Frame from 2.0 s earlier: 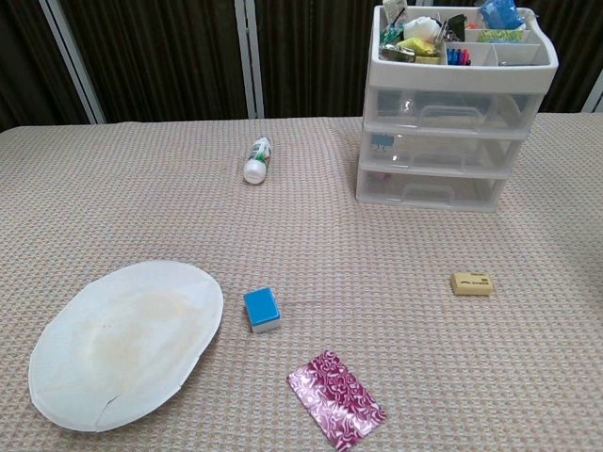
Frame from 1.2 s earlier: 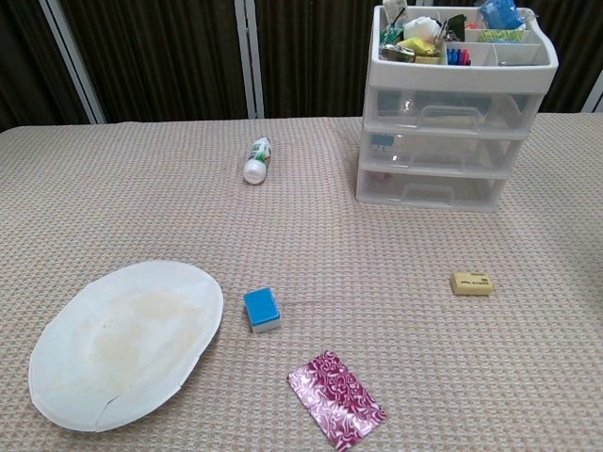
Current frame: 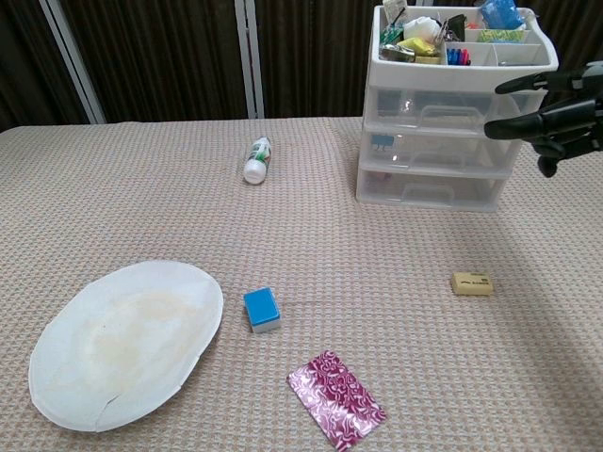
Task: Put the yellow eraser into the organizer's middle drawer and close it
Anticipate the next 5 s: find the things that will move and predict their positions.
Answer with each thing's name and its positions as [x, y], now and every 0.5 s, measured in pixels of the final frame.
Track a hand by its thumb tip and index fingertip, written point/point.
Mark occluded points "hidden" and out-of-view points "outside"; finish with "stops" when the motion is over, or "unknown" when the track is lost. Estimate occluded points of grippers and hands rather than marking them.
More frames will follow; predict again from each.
clear plastic drawer: [449, 102] [449, 102] [449, 102] [449, 102] [449, 102] [449, 102] [447, 101] [444, 106] [444, 111] [446, 115] [447, 116]
robot hand: [486, 130]/[497, 90] [399, 110]/[415, 113] [407, 125]/[427, 131] [416, 116]/[436, 126] [416, 107]/[433, 120] [410, 106]/[424, 120] [404, 106]/[418, 121] [398, 114]/[412, 128] [400, 119]/[412, 132] [401, 130]/[421, 141] [414, 130]/[435, 121]

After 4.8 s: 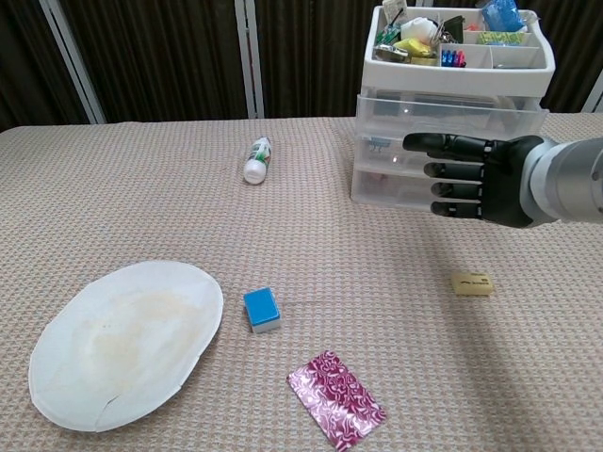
clear plastic drawer: [447, 116] [447, 116] [447, 116] [447, 116] [446, 116] [446, 123] [448, 134] [449, 139] stops
robot hand: [404, 142]/[427, 153] [428, 111]/[448, 73] [470, 131]/[476, 76] [482, 140]/[484, 88] [481, 146]/[483, 106] [482, 157]/[484, 125] [486, 170]/[485, 135] [487, 169]/[487, 123] [496, 150]/[497, 73] [496, 216]/[482, 117] [479, 259]/[466, 183]

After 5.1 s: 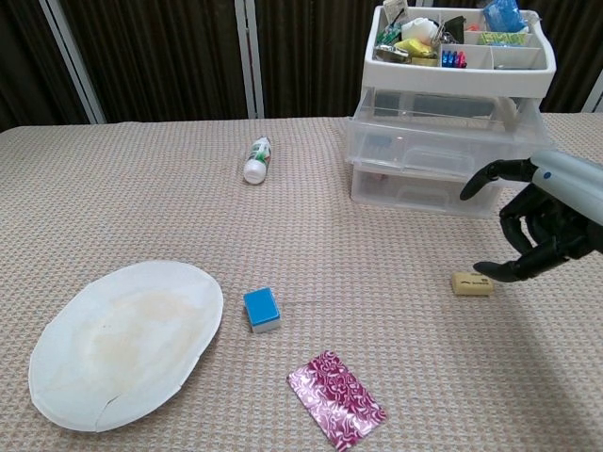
yellow eraser: [471, 283] [471, 283] [471, 283] [471, 283] [471, 283] [472, 280] [499, 265] [573, 253] hidden [601, 70] [542, 71]
robot hand: [475, 266]/[463, 198] [490, 298]/[482, 249] [483, 301]/[479, 260] [479, 299]/[477, 263] [474, 297]/[476, 268] [473, 292]/[477, 267] [499, 277]/[506, 253] [573, 266]/[581, 242] outside [601, 90]/[601, 56] [540, 87]/[551, 59]

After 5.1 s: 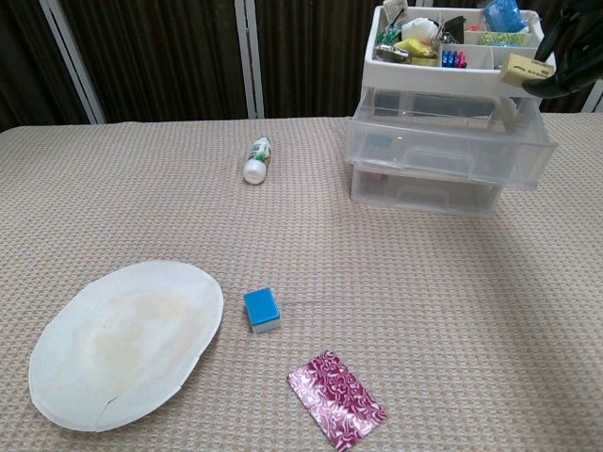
yellow eraser: [527, 72] [495, 163] [495, 164] [495, 164] [495, 164] [495, 164] [495, 164] [495, 157] [496, 146] [493, 130] [492, 122]
clear plastic drawer: [449, 139] [449, 139] [449, 139] [449, 139] [449, 139] [449, 139] [448, 139] [448, 132] [450, 123] [447, 111] [446, 105]
robot hand: [524, 86]/[538, 60] [499, 105]/[509, 71] [499, 92]/[503, 45] [531, 173]/[480, 85] [537, 219]/[461, 118] [528, 243]/[447, 148] [510, 260]/[429, 172] [508, 251]/[431, 169] [514, 240]/[442, 160] [517, 224]/[449, 145] [512, 214]/[449, 137]

